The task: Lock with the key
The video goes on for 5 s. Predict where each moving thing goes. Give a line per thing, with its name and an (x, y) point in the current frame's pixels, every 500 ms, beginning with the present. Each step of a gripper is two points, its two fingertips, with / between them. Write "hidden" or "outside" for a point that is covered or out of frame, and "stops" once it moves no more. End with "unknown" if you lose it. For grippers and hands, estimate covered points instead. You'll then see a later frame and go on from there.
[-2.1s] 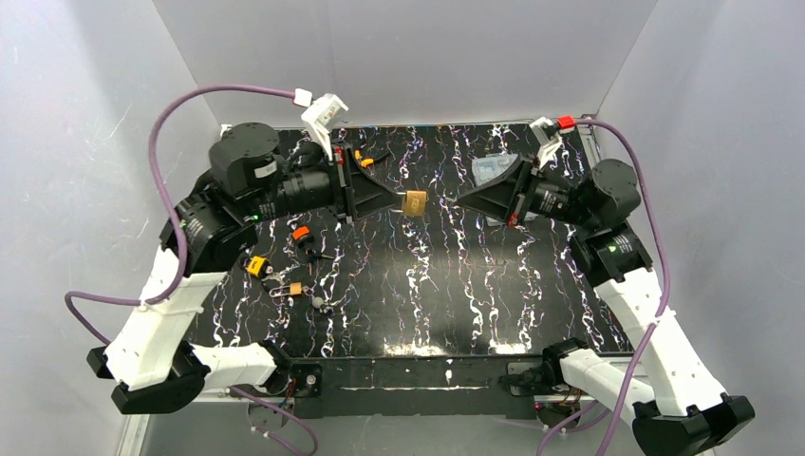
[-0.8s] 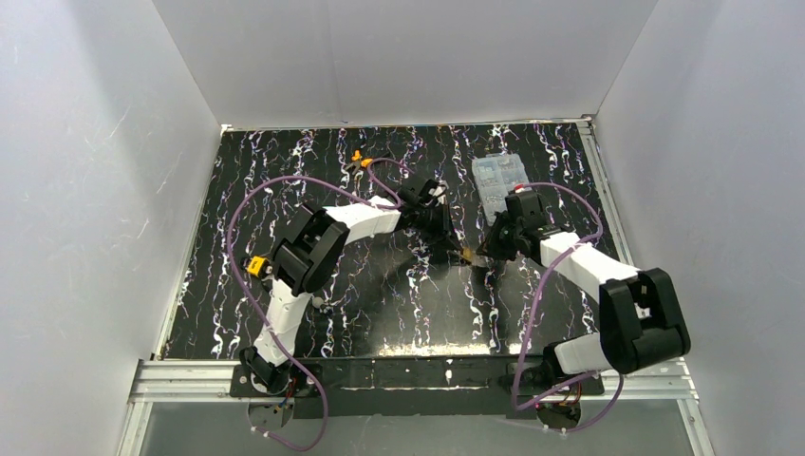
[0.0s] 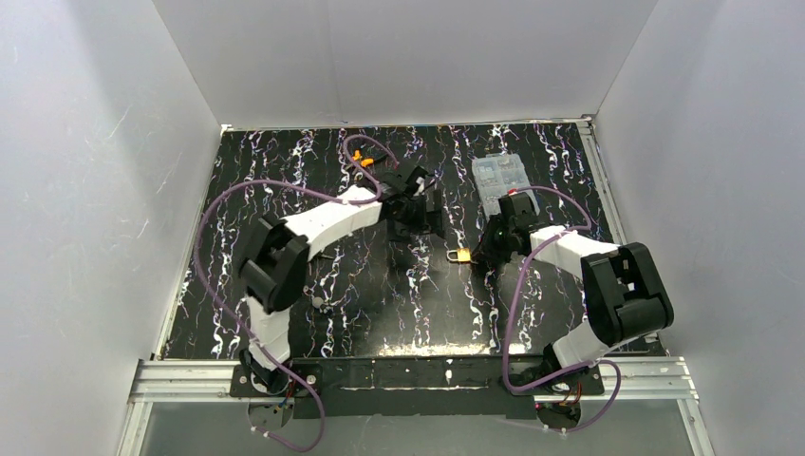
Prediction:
orange padlock: hidden hidden (301, 234) (301, 234) (303, 233) hidden (385, 214) (401, 201) (405, 198) (417, 193) (431, 199)
black-headed keys: (313, 257) (313, 257) (313, 257) (313, 257) (317, 252) (351, 229) (402, 228) (419, 223) hidden (438, 220) (457, 222)
left gripper: (443, 237)/(395, 241) (375, 228)/(331, 246) (330, 214)/(291, 233) (319, 222)/(287, 237) (312, 227)/(299, 234) (353, 217)/(345, 227) (390, 208)/(381, 225) (405, 193)/(396, 213) (409, 190)/(400, 212) (422, 183)/(391, 228) (402, 202)/(395, 210)
right gripper: (473, 258)/(477, 263) (473, 244)/(498, 258) (469, 241)/(499, 257) (468, 239)/(498, 257) (465, 238)/(497, 256) (441, 224)/(474, 243) (419, 204)/(447, 230) (409, 200)/(429, 229) (409, 195)/(427, 224) (418, 194)/(423, 205) (436, 198)/(439, 207)

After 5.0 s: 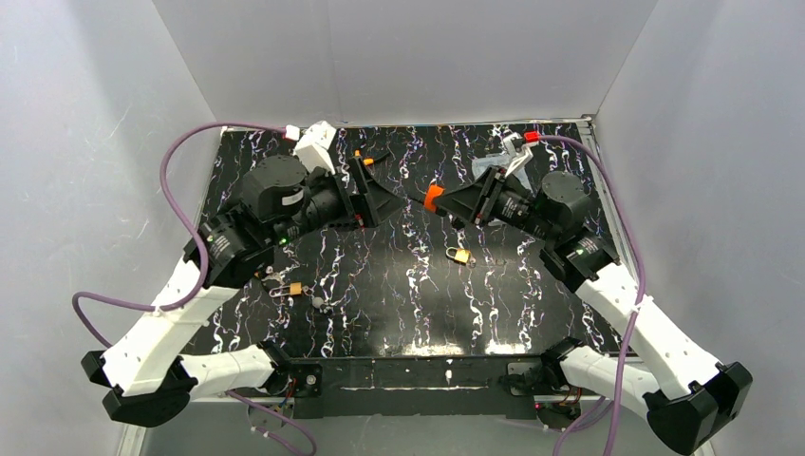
orange padlock: (431, 198) (428, 218) (428, 217) (429, 213) (429, 212) (430, 212) (432, 215) (436, 218) (438, 216) stops
black-headed keys: (457, 220) (464, 235) (457, 231) (458, 228) (460, 227) (464, 223) (461, 217) (461, 218) (468, 220) (470, 223) hidden
left gripper: (402, 200)/(395, 208) (402, 226)/(398, 233) (407, 224)/(406, 231) (407, 223)/(406, 236) (410, 228)/(409, 234) (411, 224)/(410, 230) (414, 220)/(413, 226) (417, 221)/(415, 228) stops
right gripper: (436, 196)/(439, 205) (436, 215)/(438, 223) (435, 213)/(437, 221) (435, 209)/(436, 217) (435, 207)/(436, 214) (444, 200)/(443, 214) (458, 192)/(454, 217) (450, 197)/(452, 227) (463, 201)/(457, 234) (463, 204)/(451, 229) (463, 211)/(451, 230)

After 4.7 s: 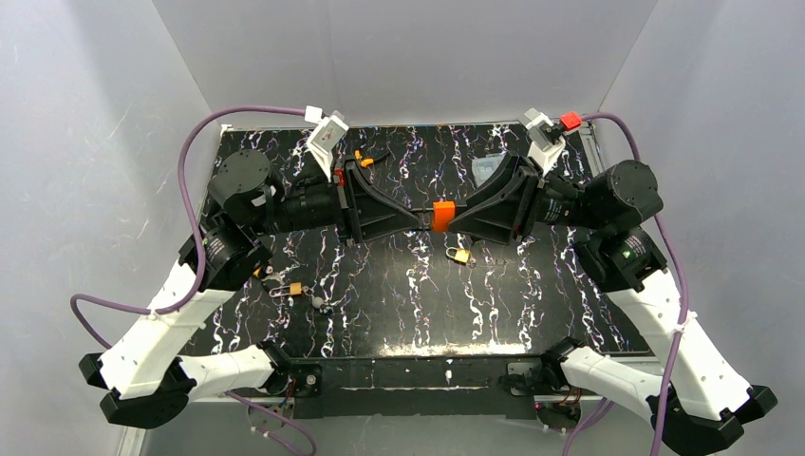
right gripper: (463, 205)/(449, 228) (462, 213)/(452, 231) (462, 221)/(455, 233) (460, 224)/(455, 235) stops

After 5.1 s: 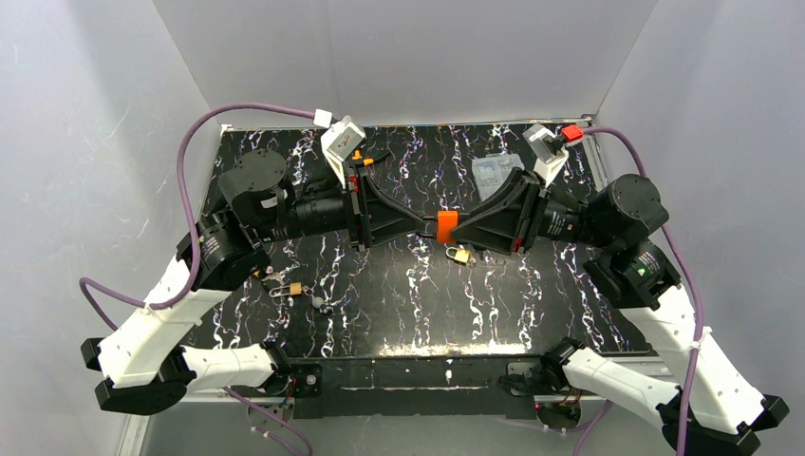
orange padlock: (444, 227) (445, 228) (445, 229) (444, 229) (440, 229) (433, 233) (415, 239) (405, 238) (414, 238) (417, 241) (404, 227)
black-headed keys: hidden hidden hidden hidden hidden (467, 253) (444, 252) (433, 245) (442, 249) stops
left gripper: (426, 222)/(425, 228) (428, 223)/(427, 230) (429, 224)/(428, 231) (429, 225)/(428, 231) (429, 229)/(428, 235) (424, 234)/(423, 241) (407, 236)/(405, 242) (398, 231)/(396, 237) (407, 230)/(404, 237) (411, 232)/(408, 238) (397, 217)/(395, 224)
right gripper: (457, 225)/(452, 236) (457, 226)/(452, 236) (457, 227)/(452, 237) (456, 227)/(451, 237) (451, 225)/(446, 235) (443, 222)/(437, 236) (446, 216)/(444, 234) (439, 225)/(442, 243) (435, 235)/(436, 246) (436, 243)/(437, 250) (439, 242)/(441, 248)

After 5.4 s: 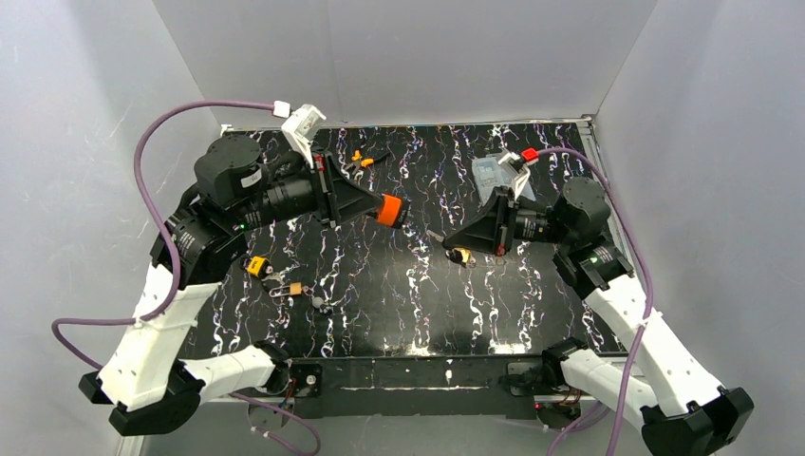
orange padlock: (390, 210) (388, 228) (389, 247) stops
black-headed keys: (447, 248) (429, 241) (414, 244) (407, 248) (406, 249) (405, 248) (405, 248) (405, 248) (405, 248) (405, 248) hidden
left gripper: (382, 200)/(380, 208) (385, 220)/(381, 225) (389, 239)/(384, 241) (391, 242)/(386, 244) (394, 237)/(374, 241) (381, 229)/(340, 241) (333, 231)/(289, 262) (301, 258)/(267, 299) (295, 265)/(272, 300) (294, 278)/(283, 298) (297, 277)/(293, 287)
right gripper: (443, 239)/(444, 244) (428, 230)/(430, 235) (410, 235)/(414, 239) (402, 238)/(405, 241) (400, 234)/(413, 239) (400, 227)/(424, 234) (405, 222)/(432, 232) (417, 231)/(444, 243) (412, 240)/(443, 247) (409, 241)/(441, 248) (402, 242)/(433, 250)

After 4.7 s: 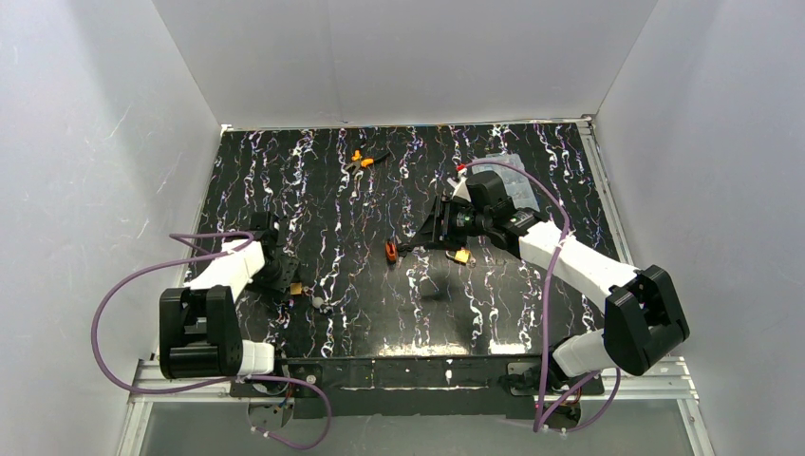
small long-shackle brass padlock: (289, 290) (300, 277) (310, 263) (338, 241) (354, 230) (360, 225) (362, 223) (366, 220) (367, 219) (385, 202) (412, 201)
small silver keys on ring: (318, 302) (322, 290) (326, 278) (351, 258) (369, 247) (379, 246) (379, 244) (380, 242) (379, 241) (397, 231) (430, 229)
left gripper: (291, 285)/(287, 295) (301, 272)/(297, 281) (311, 258)/(306, 267) (338, 237)/(334, 244) (354, 226)/(352, 233) (361, 222)/(358, 229) (364, 219)/(361, 227) (369, 215)/(365, 224) (371, 212)/(365, 225) (380, 204)/(346, 247) (391, 200)/(382, 211)
right gripper: (409, 241)/(440, 248) (398, 243)/(428, 252) (387, 246)/(415, 255) (365, 240)/(392, 259) (362, 227)/(387, 251) (365, 222)/(389, 246) (371, 224)/(395, 251) (369, 222)/(391, 244) (370, 217)/(377, 227) (387, 201)/(390, 209) (419, 200)/(421, 207)

